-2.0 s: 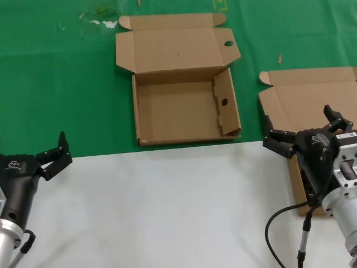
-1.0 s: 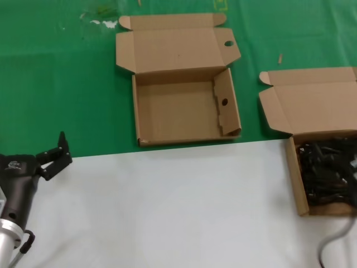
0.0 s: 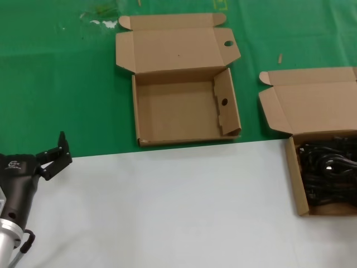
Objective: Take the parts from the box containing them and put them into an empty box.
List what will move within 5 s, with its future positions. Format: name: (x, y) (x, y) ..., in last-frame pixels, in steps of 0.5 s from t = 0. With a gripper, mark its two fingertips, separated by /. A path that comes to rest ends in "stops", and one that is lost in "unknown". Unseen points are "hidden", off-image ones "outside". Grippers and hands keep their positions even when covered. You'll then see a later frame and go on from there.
coiled black power cord: (349, 166) (349, 166) (349, 166) (350, 158) (340, 138) (277, 115) (196, 100) (193, 100) (187, 108) stops
robot's right gripper: (356, 180)/outside outside outside outside outside (258, 122)/(261, 115) (197, 106)/(199, 99) (196, 108)/(200, 96) (190, 108)/(204, 84) (190, 108)/(224, 71) (203, 106)/(252, 72)

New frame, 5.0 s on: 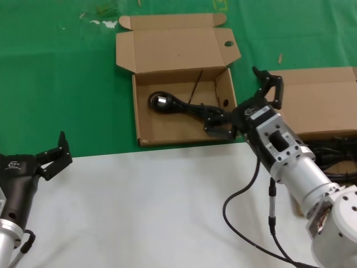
robot's right gripper: (203, 106)/(252, 72) (228, 106)/(283, 83) (260, 114)/(317, 103) (265, 117)/(323, 107) stops

